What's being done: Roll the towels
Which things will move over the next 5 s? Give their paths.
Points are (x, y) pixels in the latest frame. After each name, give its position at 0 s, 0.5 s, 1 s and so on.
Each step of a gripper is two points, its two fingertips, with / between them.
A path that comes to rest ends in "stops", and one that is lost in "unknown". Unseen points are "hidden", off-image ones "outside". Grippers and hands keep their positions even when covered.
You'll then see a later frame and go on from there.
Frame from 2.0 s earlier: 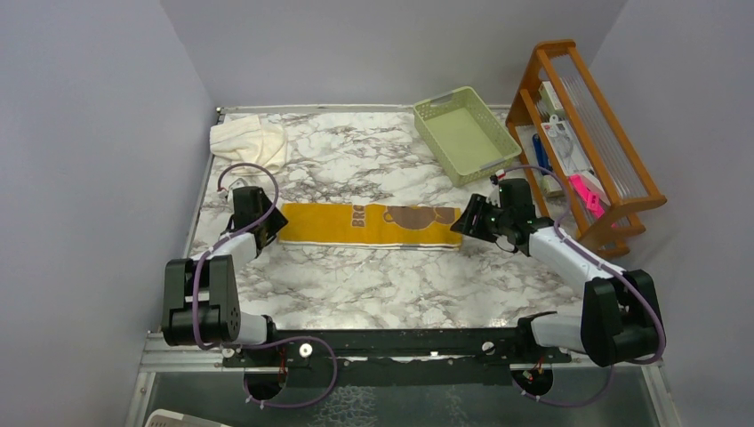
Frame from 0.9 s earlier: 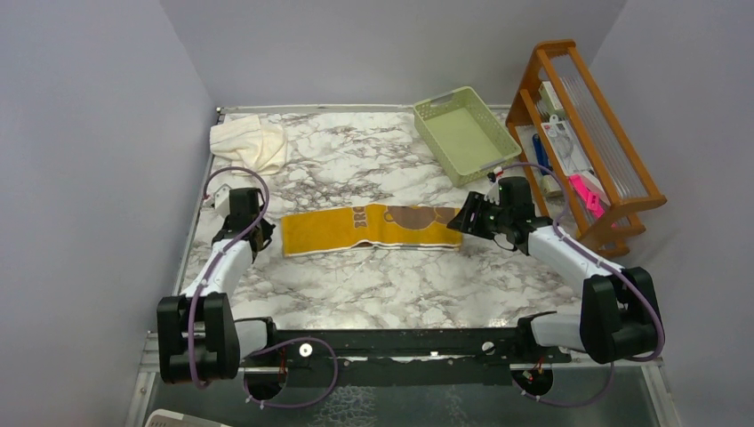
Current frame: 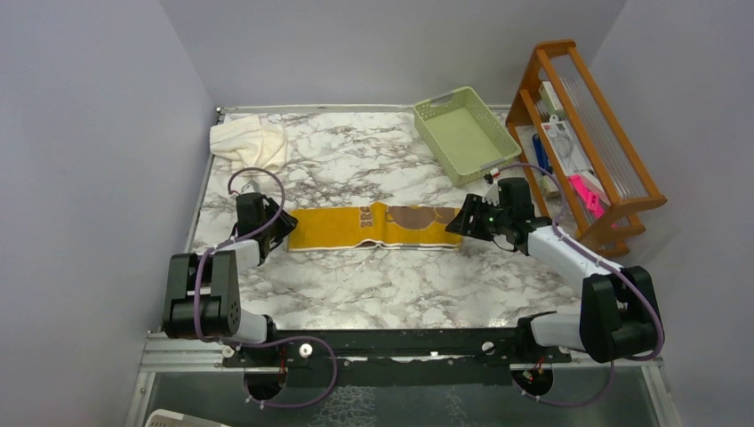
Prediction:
yellow bear towel: (375, 228) (362, 229) (357, 229) (365, 228) (376, 228) stops
robot's left gripper: (291, 224)/(296, 220) (277, 232)/(277, 231) (259, 216)/(259, 216) (317, 203)/(318, 203) (364, 191)/(365, 191) (384, 210)/(389, 208) (338, 166)/(367, 152) (304, 189)/(332, 174) (298, 191)/(325, 176) (296, 194)/(324, 179) (292, 196)/(320, 181)
robot's right gripper: (448, 228)/(461, 231) (447, 229)/(460, 232) (445, 234)/(458, 237) (443, 232)/(455, 234) (442, 228)/(454, 230) (437, 226)/(450, 228) (396, 232)/(408, 228) (372, 229)/(382, 226) (367, 234)/(377, 231) (366, 238)/(373, 236) (365, 236)/(366, 236)

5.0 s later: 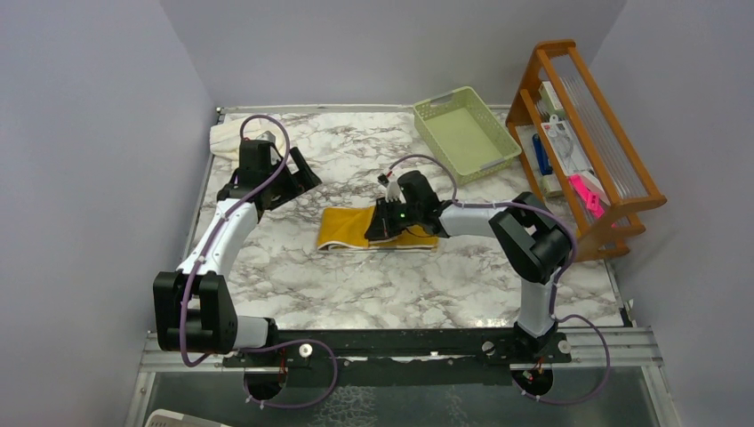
robot's right gripper: (365, 236)/(366, 236) (369, 225)/(370, 225) (382, 221)/(383, 221) (391, 221)/(392, 221) (390, 230)/(397, 229) (388, 225)/(399, 223) (389, 223)/(396, 221) (386, 222)/(392, 221) (385, 216)/(385, 216) (386, 195)/(387, 195) (412, 210)/(413, 210)

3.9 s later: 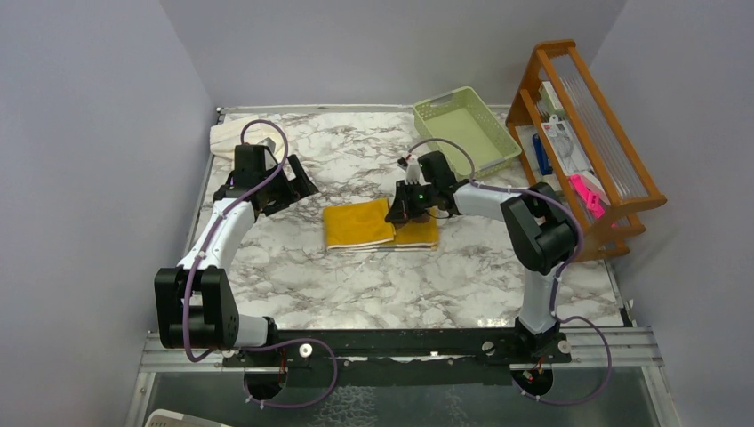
robot's left gripper: (289, 203)/(317, 190) (289, 203)/(316, 190) (290, 204)/(317, 190) (293, 206)/(319, 193) (335, 208)/(355, 202) (368, 217)/(368, 217) (360, 234)/(360, 234) (374, 249)/(375, 248) (330, 209)/(355, 198) (301, 213)/(329, 201) (309, 220)/(336, 209)
robot's right gripper: (386, 220)/(387, 219) (383, 198)/(383, 198) (407, 205)/(407, 205) (426, 220)/(427, 220) (421, 207)/(430, 206) (407, 233)/(408, 233) (408, 225)/(409, 225) (390, 205)/(391, 205) (384, 188)/(398, 184) (379, 267)/(380, 246) (376, 261)/(375, 249)

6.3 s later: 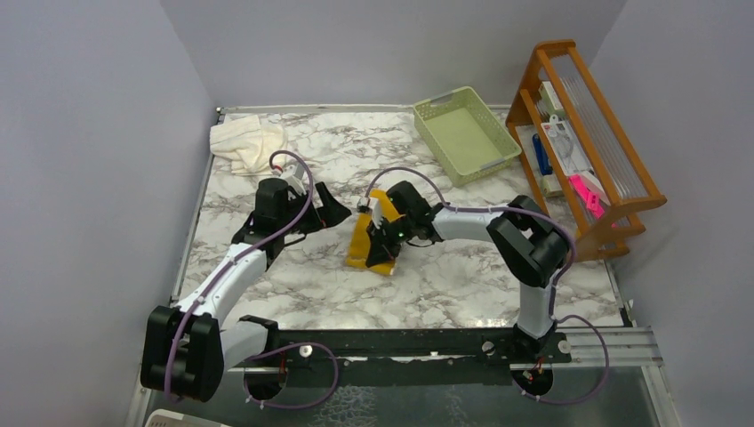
yellow bear towel: (377, 232) (382, 231) (384, 229) (384, 228) (384, 227) (385, 225) stops
robot's left gripper: (325, 217)/(350, 211) (344, 223)/(352, 221) (374, 240)/(374, 240) stops
robot's right gripper: (367, 264)/(367, 263) (373, 257)/(374, 256) (378, 255)/(379, 255) (378, 255)/(379, 255) (378, 239)/(389, 236) (382, 236)/(384, 233) (382, 249)/(382, 248) (397, 242)/(398, 241) (393, 231)/(414, 198) (387, 275)/(385, 252) (380, 258)/(379, 243)

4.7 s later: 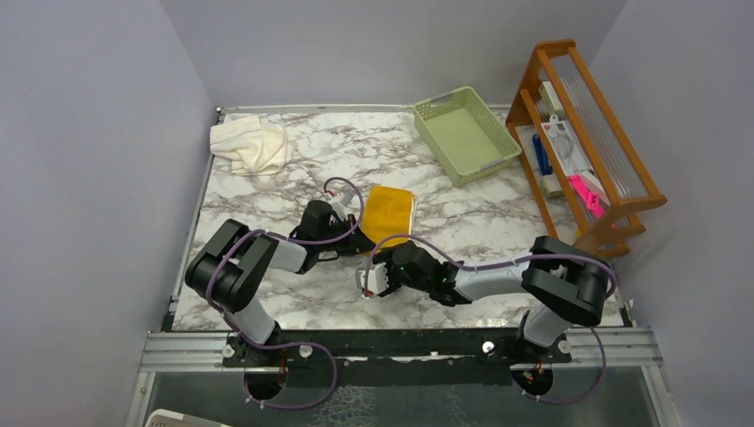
yellow bear towel: (388, 222) (388, 221) (379, 218) (377, 230) (375, 241) (377, 245) (376, 245) (376, 243) stops
robot's left gripper: (375, 245)/(375, 245) (374, 245)/(375, 245) (364, 237)/(365, 237) (353, 214)/(353, 214) (353, 220)/(353, 220) (352, 233)/(352, 232) (366, 252)/(366, 251) (364, 249)/(364, 249) (364, 249)/(364, 249) (364, 249)/(364, 249) (354, 260)/(354, 260)
robot's right gripper: (383, 268)/(381, 250) (379, 253)/(378, 238) (378, 247)/(378, 245) (372, 258)/(373, 257) (366, 256)/(366, 256) (373, 260)/(373, 260) (372, 258)/(373, 258) (374, 250)/(381, 248) (383, 249)/(392, 234) (382, 260)/(391, 244) (382, 260)/(386, 253)

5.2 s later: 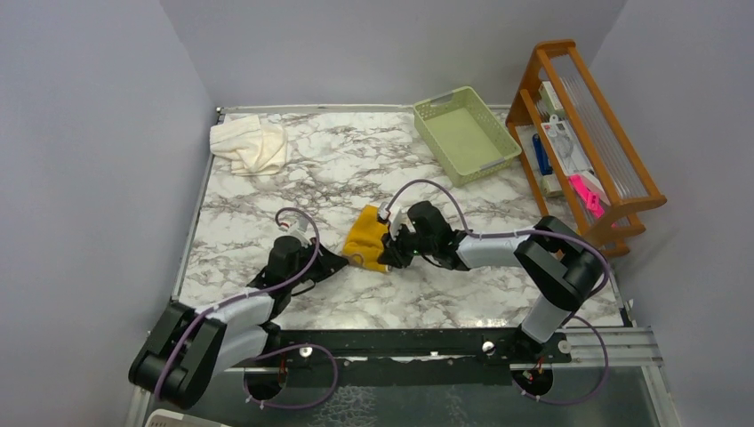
yellow bear towel: (369, 239) (368, 243) (368, 245) (369, 245) (369, 245) (372, 242) (373, 239) (373, 238) (375, 236) (377, 238) (385, 237)
robot's left gripper: (347, 261)/(348, 261) (346, 255)/(346, 255) (351, 252)/(352, 252) (356, 248)/(356, 248) (362, 245)/(362, 244) (362, 244)/(362, 244) (362, 244)/(362, 244) (362, 244)/(362, 244) (358, 241)/(359, 241) (339, 215)/(342, 214) (359, 229)/(361, 228)
robot's right gripper: (378, 260)/(380, 257) (374, 265)/(375, 264) (374, 267)/(375, 266) (373, 267)/(374, 266) (375, 263)/(379, 259) (377, 258)/(382, 243) (370, 276)/(371, 260) (368, 260)/(368, 257) (367, 260)/(368, 257) (378, 257)/(379, 255) (392, 254)/(393, 253)

